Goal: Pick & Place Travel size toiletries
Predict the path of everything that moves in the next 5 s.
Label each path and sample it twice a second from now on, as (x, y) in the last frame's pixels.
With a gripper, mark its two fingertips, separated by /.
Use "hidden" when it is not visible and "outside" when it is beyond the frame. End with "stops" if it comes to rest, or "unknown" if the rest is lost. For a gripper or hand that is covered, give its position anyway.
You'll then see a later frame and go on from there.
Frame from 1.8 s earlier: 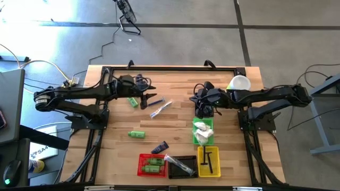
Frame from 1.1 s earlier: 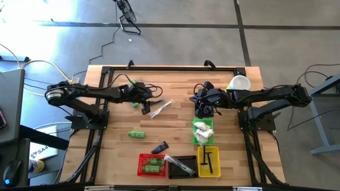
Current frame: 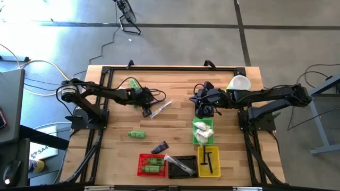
blue disposable razor: (157, 101) (157, 101) (158, 100) (164, 86) (166, 85) (168, 84) (171, 83) (171, 83) (171, 83) (173, 84) (178, 88)
robot's left gripper: (150, 102)/(151, 105) (151, 104)/(151, 105) (152, 102)/(153, 103) (158, 88)/(158, 89) (164, 79)/(164, 81) (168, 84)/(168, 85) (169, 85)/(169, 86) (169, 85)/(169, 86) (169, 85)/(168, 87) (169, 83)/(169, 86) (166, 81)/(166, 87)
robot's right gripper: (190, 99)/(190, 99) (190, 99)/(190, 99) (190, 99)/(190, 99) (190, 100)/(190, 100) (188, 100)/(188, 100) (180, 89)/(180, 89) (173, 89)/(175, 83) (171, 86)/(173, 82) (172, 85)/(172, 83) (172, 84)/(172, 83) (177, 87)/(177, 86)

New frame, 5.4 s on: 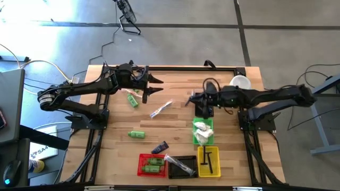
blue disposable razor: (190, 99) (198, 128) (203, 150) (205, 157) (207, 159) (209, 163) stops
robot's left gripper: (164, 83)/(164, 89) (163, 84)/(163, 90) (163, 84)/(163, 90) (163, 84)/(163, 90) (163, 84)/(163, 89) (163, 83)/(163, 89) (163, 84)/(163, 90) (162, 85)/(162, 91) (161, 89)/(161, 94) (155, 101)/(156, 106) (150, 103)/(152, 107)
robot's right gripper: (189, 99)/(189, 98) (196, 129)/(196, 128) (205, 151)/(205, 150) (211, 160)/(212, 160) (211, 161)/(214, 160) (213, 162)/(215, 161) (200, 141)/(200, 141) (191, 122)/(191, 121) (186, 105)/(187, 104) (187, 99)/(187, 98) (186, 98)/(186, 97)

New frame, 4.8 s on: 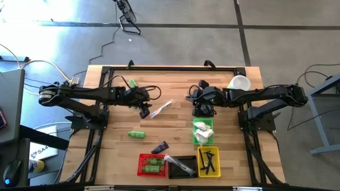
wrapped blue toothbrush: (161, 109) (161, 109) (161, 109) (161, 110) (162, 110) (163, 109) (166, 97) (171, 88) (173, 89) stops
robot's left gripper: (150, 100)/(152, 105) (150, 106)/(153, 111) (154, 110)/(156, 114) (154, 112)/(156, 116) (154, 113)/(156, 116) (155, 113)/(156, 115) (160, 101)/(160, 103) (162, 90)/(162, 93) (166, 93)/(166, 96) stops
robot's right gripper: (186, 98)/(186, 97) (185, 98)/(186, 97) (185, 98)/(186, 97) (185, 98)/(186, 97) (185, 98)/(186, 97) (185, 98)/(186, 97) (192, 100)/(192, 99) (195, 101)/(195, 100) (183, 99)/(183, 98) (180, 94)/(181, 89) (173, 94)/(175, 86)

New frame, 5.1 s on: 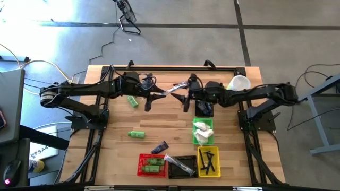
wrapped blue toothbrush: (174, 89) (174, 89) (174, 90) (174, 90) (178, 95) (183, 106) (184, 124) (186, 144) (188, 156) (186, 160) (181, 160)
robot's left gripper: (166, 93)/(166, 96) (166, 93)/(166, 96) (166, 93)/(166, 96) (165, 92)/(165, 97) (156, 89)/(156, 96) (152, 92)/(152, 98) (152, 91)/(152, 98) (150, 92)/(150, 99) stops
robot's right gripper: (172, 93)/(174, 85) (172, 90)/(173, 86) (172, 89)/(172, 89) (172, 90)/(172, 89) (177, 91)/(177, 90) (180, 107)/(180, 107) (181, 121)/(181, 120) (183, 144)/(183, 144) (186, 156)/(186, 155) (185, 158)/(185, 157) (183, 161)/(182, 156)

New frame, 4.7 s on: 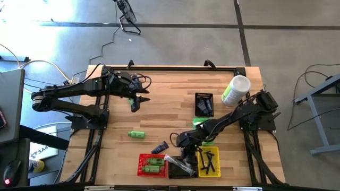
wrapped blue toothbrush: (185, 161) (178, 160) stops
robot's left gripper: (149, 93)/(150, 99) (148, 93)/(149, 100) (148, 93)/(149, 100) (148, 94)/(149, 100) (148, 93)/(149, 99) (151, 94)/(152, 100) (146, 96)/(148, 101) (133, 90)/(138, 92) (125, 90)/(131, 92) (128, 97)/(133, 98) (128, 100)/(134, 102)
robot's right gripper: (183, 158)/(183, 157) (182, 163)/(181, 157) (182, 163)/(180, 158) (184, 150)/(184, 150) (195, 128)/(195, 128) (202, 120)/(202, 120) (193, 102)/(193, 102) (194, 91)/(194, 91) stops

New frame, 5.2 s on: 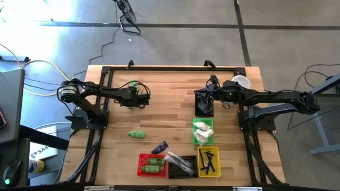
small green bottle: (130, 102) (131, 105) (131, 106) (131, 106) (131, 106) (133, 104) (136, 102) hidden hidden (156, 101) (153, 131)
robot's left gripper: (128, 101)/(134, 102) (129, 103)/(134, 105) (128, 104)/(133, 106) (128, 104)/(133, 106) (129, 104)/(133, 106) (129, 104)/(133, 106) (136, 100)/(139, 102) (149, 92)/(152, 95) (153, 90)/(155, 93) (158, 102)/(159, 105) (155, 132)/(156, 135)

